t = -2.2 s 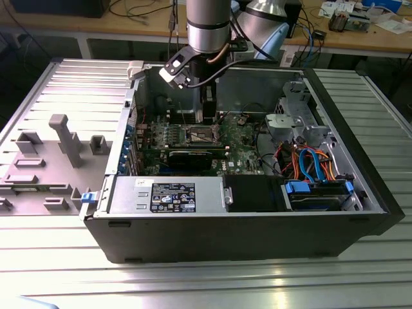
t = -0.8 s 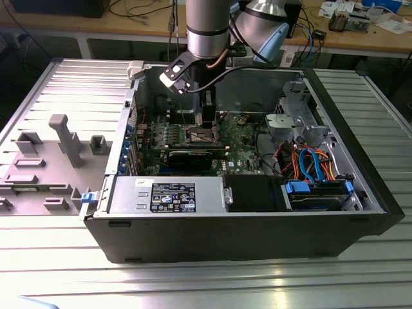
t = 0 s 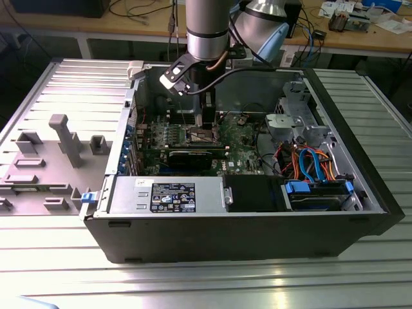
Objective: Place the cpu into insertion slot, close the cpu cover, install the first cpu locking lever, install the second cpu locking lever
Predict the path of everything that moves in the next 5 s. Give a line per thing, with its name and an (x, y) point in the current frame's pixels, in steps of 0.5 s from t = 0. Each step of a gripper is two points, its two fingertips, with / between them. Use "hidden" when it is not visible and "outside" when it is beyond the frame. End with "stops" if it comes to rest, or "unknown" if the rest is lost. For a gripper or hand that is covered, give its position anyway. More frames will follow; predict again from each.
gripper: (206, 136)/(205, 123) (206, 136)/(204, 123) (206, 136)/(204, 123) (206, 137)/(204, 124) (205, 139)/(204, 126) (204, 141)/(203, 128) (202, 143)/(201, 130) (202, 145)/(201, 132) (201, 147)/(200, 134) stops

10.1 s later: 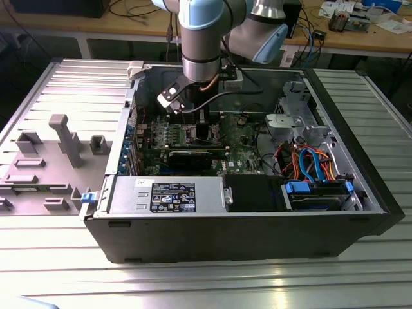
gripper: (200, 150)/(200, 135) (201, 148)/(200, 133) (201, 145)/(200, 131) (201, 143)/(201, 131) (200, 139)/(200, 134) (201, 136)/(201, 136) stops

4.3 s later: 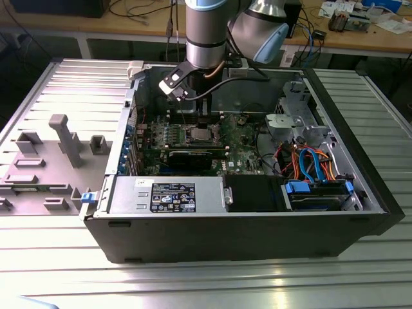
gripper: (201, 135)/(201, 134) (201, 133)/(201, 133) (201, 132)/(201, 132) (201, 132)/(201, 131) (202, 131)/(202, 131) (202, 130)/(202, 130) (202, 129)/(202, 129) stops

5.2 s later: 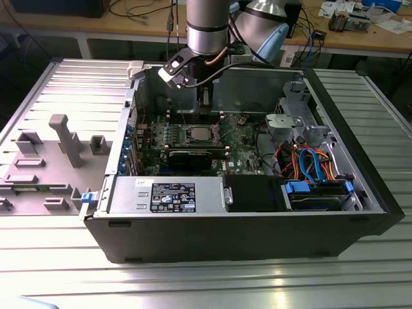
gripper: (202, 126)/(202, 126) (202, 124)/(202, 124) (203, 121)/(203, 120) (204, 121)/(204, 120) (206, 121)/(206, 121) (207, 121)/(207, 121) (209, 121)/(209, 121) (210, 121)/(210, 121) stops

